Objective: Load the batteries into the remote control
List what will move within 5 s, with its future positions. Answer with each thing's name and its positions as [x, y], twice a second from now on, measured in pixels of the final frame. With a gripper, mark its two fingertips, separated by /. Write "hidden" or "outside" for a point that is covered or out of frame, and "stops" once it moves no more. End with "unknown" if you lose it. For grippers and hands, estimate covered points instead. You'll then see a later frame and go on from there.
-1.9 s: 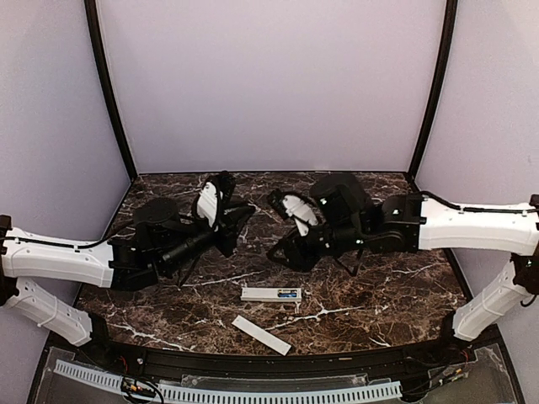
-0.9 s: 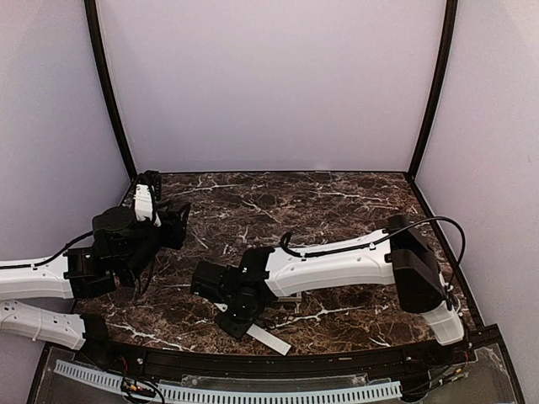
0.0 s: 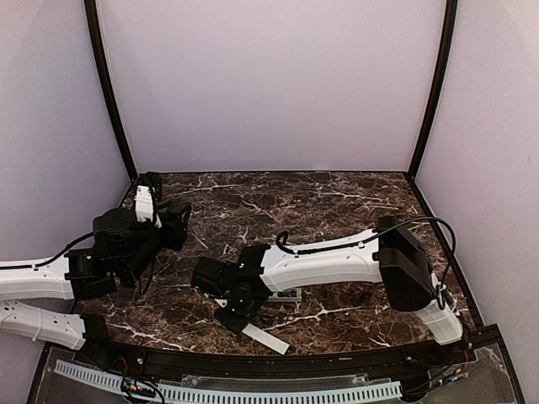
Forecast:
white battery cover: [260, 335] [258, 337] [260, 327] [264, 307] [270, 257] [273, 209] [267, 204] [260, 211] [258, 213] [258, 213] [256, 208]
robot's left gripper: [173, 204]/[189, 206] [174, 204]/[190, 206] [174, 204]/[191, 206] [180, 206]/[198, 210] [192, 203]/[214, 214] [253, 204]/[264, 245] [269, 199]/[279, 237] [272, 210]/[275, 237] [273, 216]/[274, 233] [273, 218]/[274, 231] [271, 214]/[274, 227]
robot's right gripper: [235, 323]/[237, 321] [233, 321]/[233, 321] [237, 316]/[237, 316] [240, 286]/[240, 286] [247, 232]/[247, 232] [264, 162]/[264, 162] [255, 169]/[256, 169] [247, 179]/[247, 179] [246, 181]/[246, 181] [246, 181]/[246, 181] [249, 186]/[254, 167]

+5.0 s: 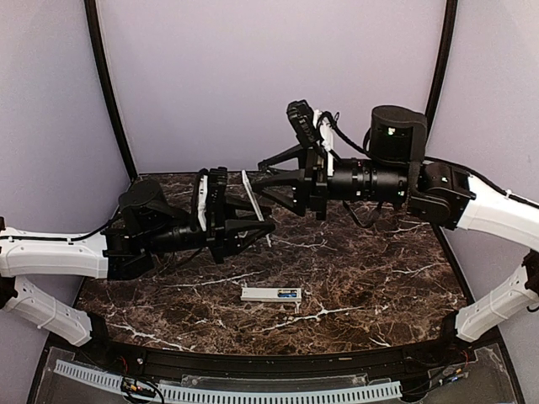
white battery cover: [256, 207] [256, 200] [254, 193] [257, 196] [261, 213] [260, 216] [242, 186] [209, 149] [206, 147] [206, 150] [206, 153]
robot's left gripper: [271, 212]/[273, 225] [265, 202]/[271, 213] [260, 198]/[267, 208] [257, 196]/[275, 230] [262, 220]/[268, 241] [270, 235]/[271, 236] [253, 199]/[254, 200] [225, 157]/[225, 157] [222, 154]/[222, 154] stops
robot's right gripper: [252, 187]/[258, 168] [252, 187]/[263, 176] [248, 189]/[249, 189] [252, 192]/[253, 192] [266, 212]/[266, 211] [262, 220]/[262, 220] [285, 197]/[292, 178] [257, 180]/[260, 172] [241, 163]/[241, 161] [236, 158]/[236, 158] [232, 160]/[232, 160]

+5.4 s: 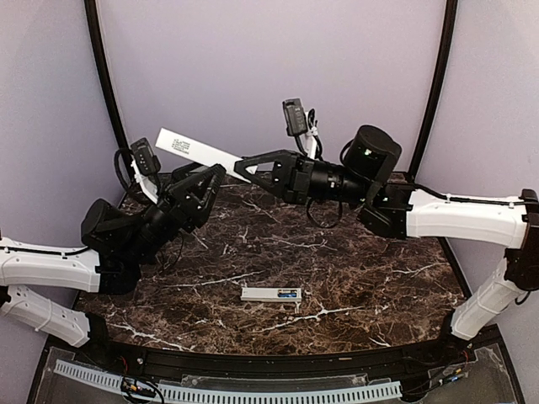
white battery cover: [206, 156] [237, 207] [268, 259] [288, 276] [303, 266] [319, 255] [323, 255] [334, 248] [339, 245] [339, 248] [339, 250]
white remote control with batteries: [271, 295] [271, 295] [271, 295] [272, 294] [274, 293] [275, 291] [289, 286] stops
robot's left gripper: [216, 157]/[222, 167] [161, 181]/[185, 182] [208, 233]/[236, 254] [251, 265]/[259, 302] [252, 280]/[252, 308] [256, 289]/[257, 299] [275, 279]/[276, 295] [282, 272]/[285, 297] [312, 277]/[312, 277] [310, 279]/[310, 279] [315, 277]/[315, 278]
robot's right gripper: [237, 165]/[237, 165] [292, 194]/[292, 194] [300, 271]/[301, 272] [315, 267]/[315, 267] [337, 251]/[337, 251] [339, 252]/[340, 252] [343, 252]/[343, 252] [351, 247]/[351, 247] [357, 247]/[357, 247] stops

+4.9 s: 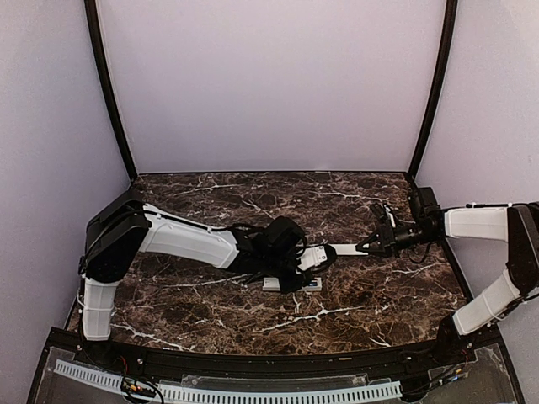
white battery cover: [339, 250] [340, 249] [340, 249] [341, 248] [342, 247] [333, 253] [315, 265] [302, 275] [300, 276] stops
robot's left gripper: [312, 279]/[312, 280] [319, 281]/[319, 281] [315, 283]/[315, 283] [314, 283]/[314, 284] [313, 284]/[313, 284] [316, 259]/[316, 259] [267, 246]/[277, 271] [262, 266]/[264, 294] [267, 274]/[267, 301] [270, 275]/[271, 299] [276, 275]/[277, 291]
robot's right gripper: [358, 248]/[358, 248] [358, 248]/[358, 248] [359, 247]/[359, 248] [359, 246]/[359, 246] [360, 245]/[360, 246] [360, 246]/[361, 246] [333, 261]/[333, 262] [321, 271]/[321, 272] [318, 272]/[319, 273] stops

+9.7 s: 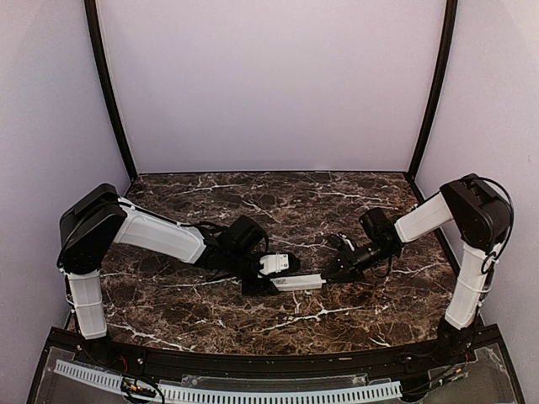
robot's left gripper: [277, 281]/[277, 294] [276, 278]/[276, 298] [271, 270]/[272, 292] [259, 277]/[260, 284] [260, 282]/[260, 288] [261, 282]/[262, 288] [266, 272]/[269, 292] [263, 275]/[265, 296] [258, 277]/[260, 294] [262, 271]/[264, 292] [273, 270]/[275, 292]
robot's right gripper: [322, 277]/[325, 280] [323, 271]/[326, 274] [331, 269]/[333, 270] [300, 270]/[300, 270] [285, 278]/[285, 278] [283, 279]/[283, 279] [283, 279]/[283, 279] [298, 260]/[299, 260] [317, 268]/[317, 268] [306, 276]/[306, 276] [304, 277]/[305, 277]

